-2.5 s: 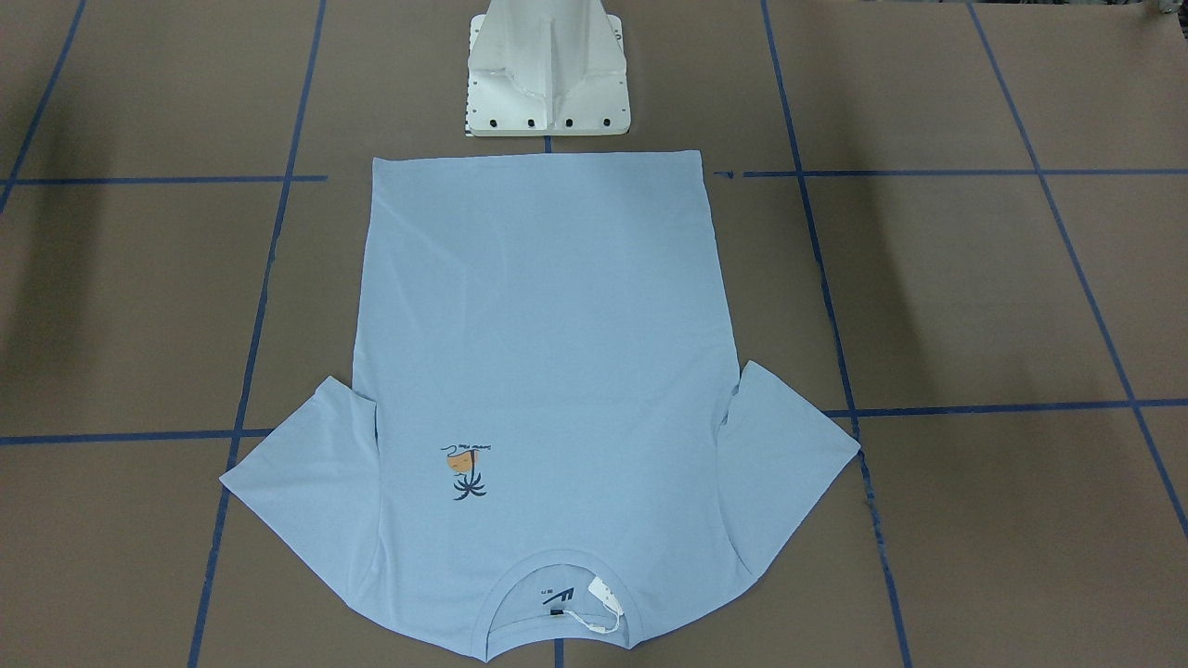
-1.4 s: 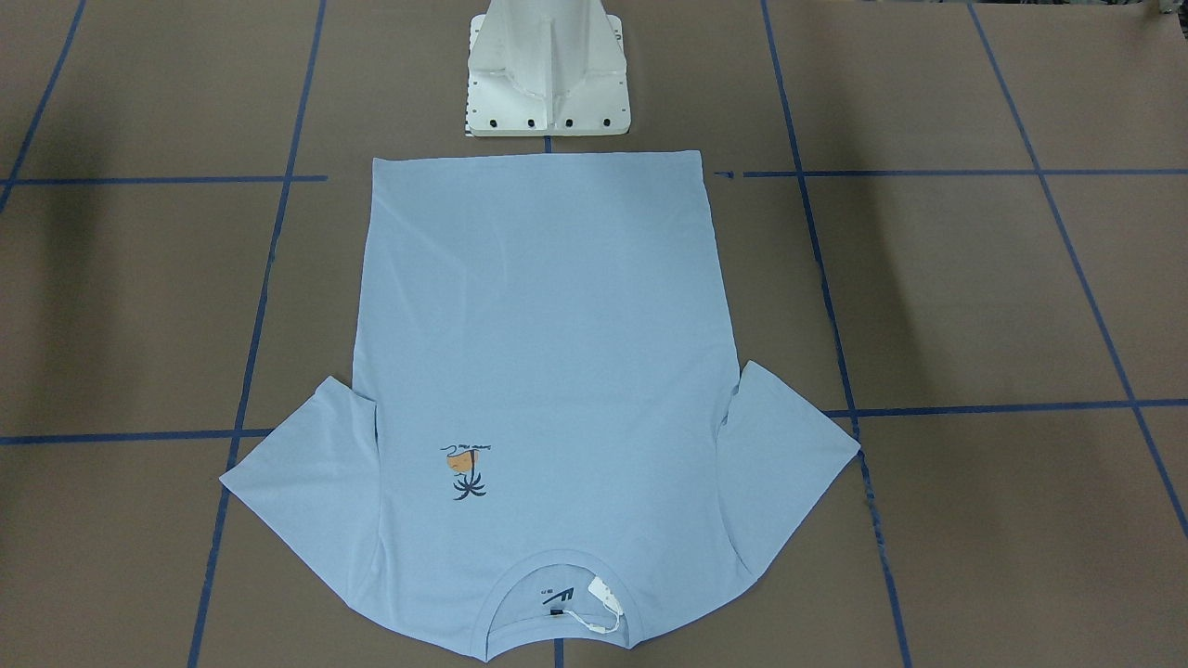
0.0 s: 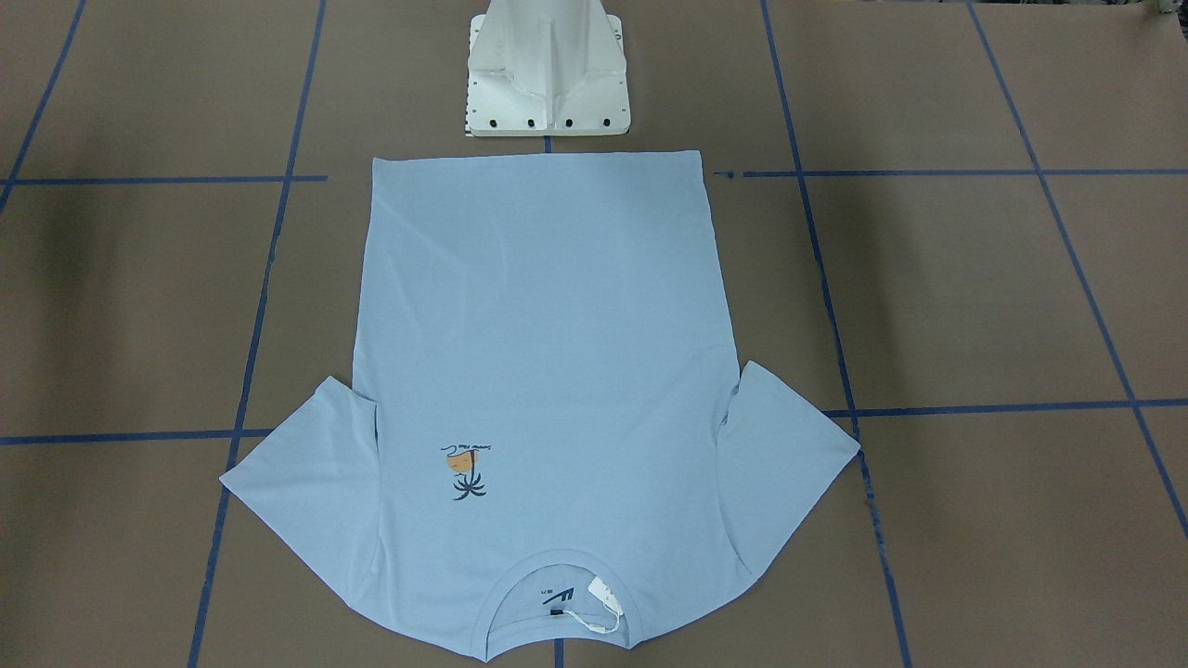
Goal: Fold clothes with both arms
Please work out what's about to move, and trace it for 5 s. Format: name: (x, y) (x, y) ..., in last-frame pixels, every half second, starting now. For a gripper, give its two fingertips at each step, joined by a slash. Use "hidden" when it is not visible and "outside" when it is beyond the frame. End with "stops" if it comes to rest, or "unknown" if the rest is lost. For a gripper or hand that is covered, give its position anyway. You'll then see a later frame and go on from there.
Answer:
robot's right gripper: outside outside (37, 429)/outside (223, 476)/(162, 484) (249, 478)/(209, 481) (248, 481)/(214, 483) (237, 483)/(236, 483) (266, 487)/(265, 487) (316, 479)/(315, 479) (393, 462)/(393, 462) (420, 453)/(419, 453)

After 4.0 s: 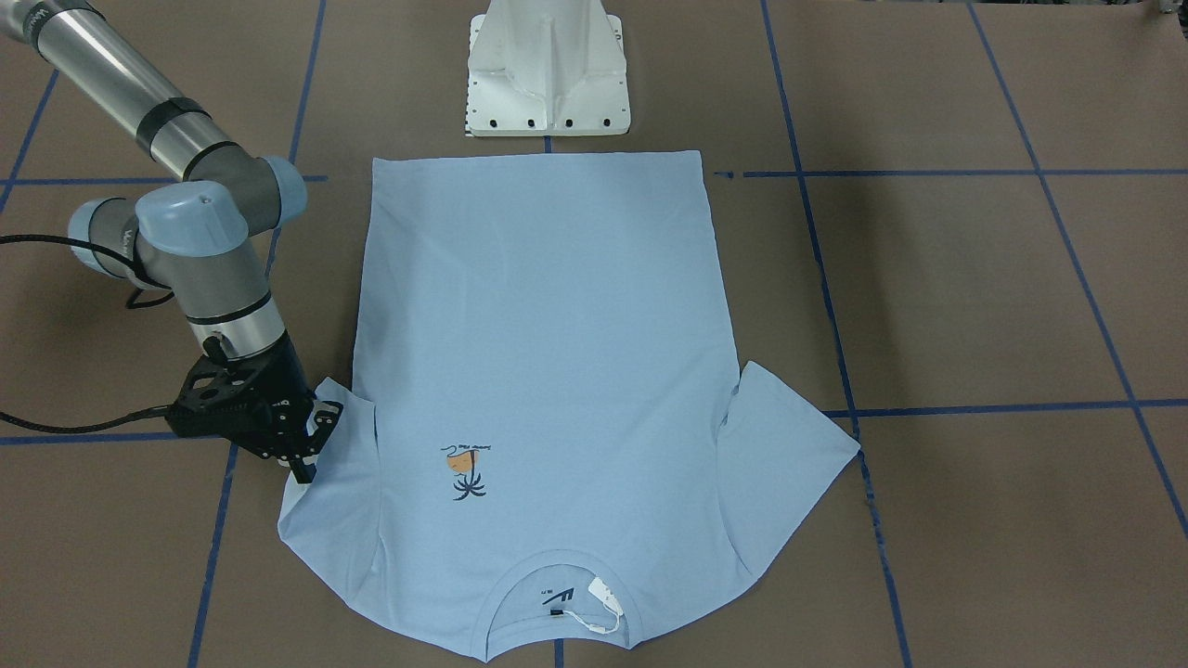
robot's left gripper: outside outside outside outside outside outside outside outside outside/(1162, 305) (1034, 405)/(963, 385) (909, 442)/(872, 441)
robot's right gripper: (309, 480)/(308, 480) (389, 464)/(389, 464) (419, 453)/(418, 453) (425, 458)/(425, 458) (430, 464)/(429, 464) (431, 470)/(429, 470) (453, 478)/(401, 470) (371, 485)/(284, 488) (163, 492)/(64, 512) outside outside

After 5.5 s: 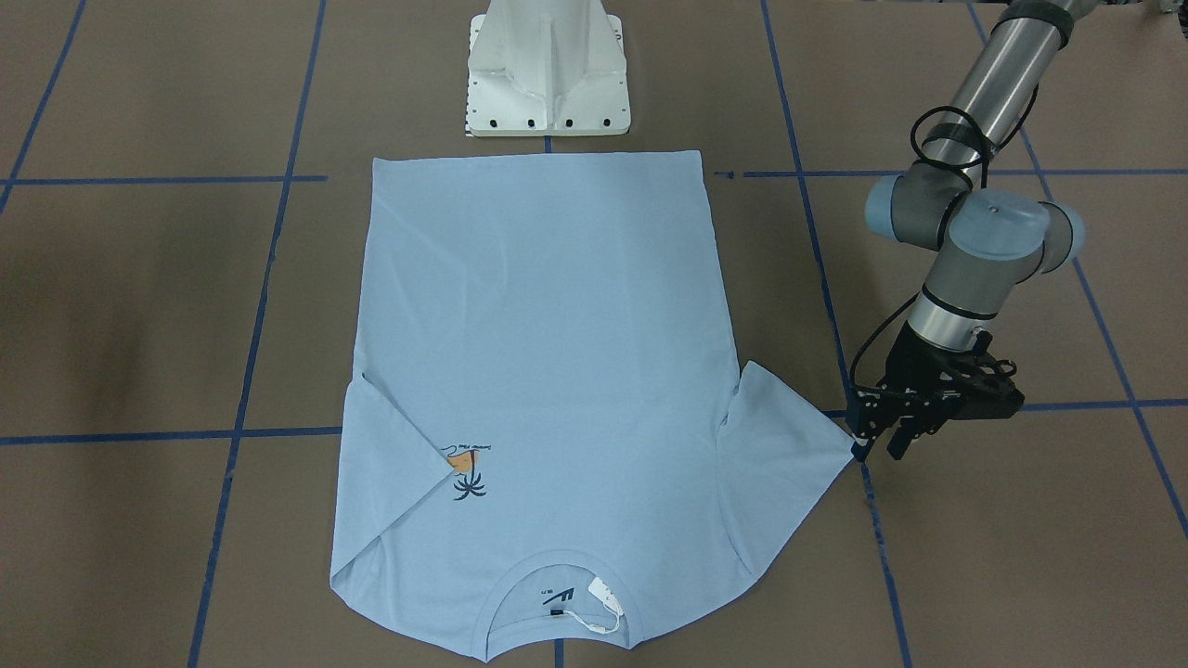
robot's left gripper: (891, 455)/(857, 456) (881, 457)/(847, 458) (865, 451)/(836, 452) (854, 452)/(844, 452) (828, 453)/(827, 453) (738, 425)/(737, 425) (691, 429)/(690, 430) (684, 447)/(683, 448) (668, 456)/(667, 457) (692, 443)/(658, 447) (734, 369)/(666, 365)
robot's right gripper: outside outside outside outside outside outside outside outside outside outside (96, 407)/(17, 419)

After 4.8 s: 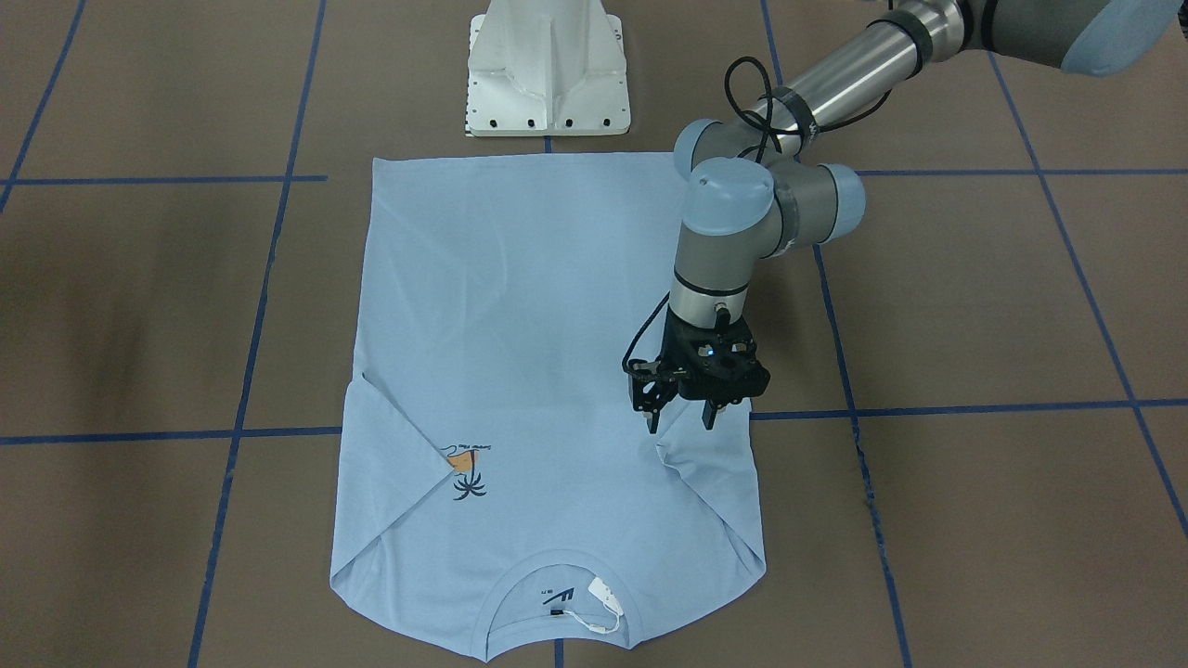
robot's left gripper: (717, 405)/(654, 405) (753, 322)/(685, 312) (764, 233)/(705, 224) (719, 194)/(686, 194) (705, 161)/(676, 162) (700, 151)/(675, 153) (700, 153)/(677, 154) (698, 154)/(678, 155) (702, 158)/(686, 159) (693, 158)/(693, 158) (685, 156)/(685, 156)
robot's right gripper: (16, 437)/outside (183, 330)/(114, 338) (314, 218)/(258, 220) (378, 163)/(336, 163) (384, 158)/(343, 158) (383, 161)/(342, 161) (383, 162)/(342, 162) stops

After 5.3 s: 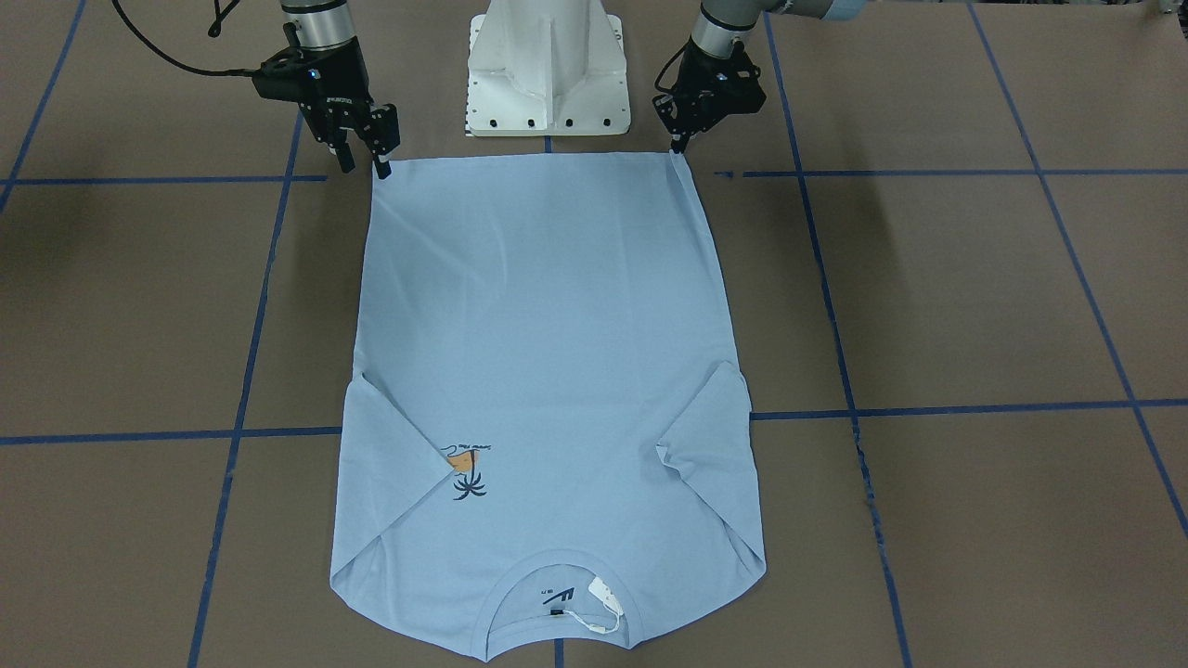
light blue T-shirt: (546, 405) (546, 405) (546, 405) (546, 405) (546, 405) (543, 387) (539, 359) (540, 342) (543, 330) (544, 337) (546, 360)
robot's left gripper: (676, 153)/(676, 153) (672, 152)/(671, 152) (671, 152)/(671, 152) (672, 152)/(671, 152) (671, 151)/(670, 151) (670, 150)/(669, 150) (664, 102)/(664, 102) (689, 15)/(689, 14) (711, 59)/(711, 59) (750, 139)/(749, 139) (752, 220)/(751, 220)
robot's right gripper: (386, 178)/(351, 172) (392, 179)/(358, 173) (393, 173)/(366, 169) (394, 172)/(367, 168) (389, 175)/(369, 172) (380, 173)/(379, 173) (375, 127)/(374, 127) (340, 57)/(339, 56) (328, 91)/(327, 91) (336, 187)/(335, 187) (325, 275)/(323, 274)

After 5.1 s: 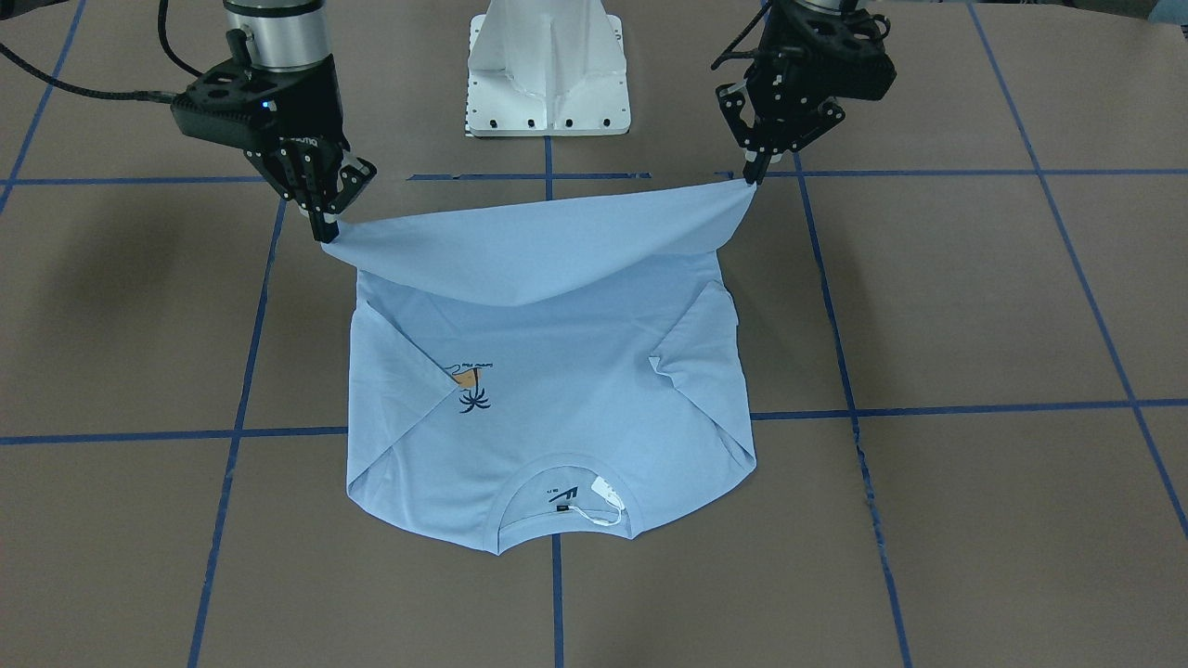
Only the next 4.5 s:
light blue T-shirt: (546, 362) (547, 382) (548, 396) stops
robot's left gripper: (752, 230)/(752, 230) (764, 311)/(763, 311) (755, 405)/(754, 405) (752, 440)/(752, 440) (759, 437)/(745, 437) (764, 361)/(707, 355) (742, 303)/(686, 296) (724, 296)/(691, 293) (730, 290)/(697, 286) (725, 281)/(699, 277)
robot's right gripper: (324, 282)/(323, 282) (319, 360)/(318, 360) (343, 421)/(342, 421) (345, 439)/(343, 439) (360, 440)/(335, 432) (383, 436)/(311, 424) stops

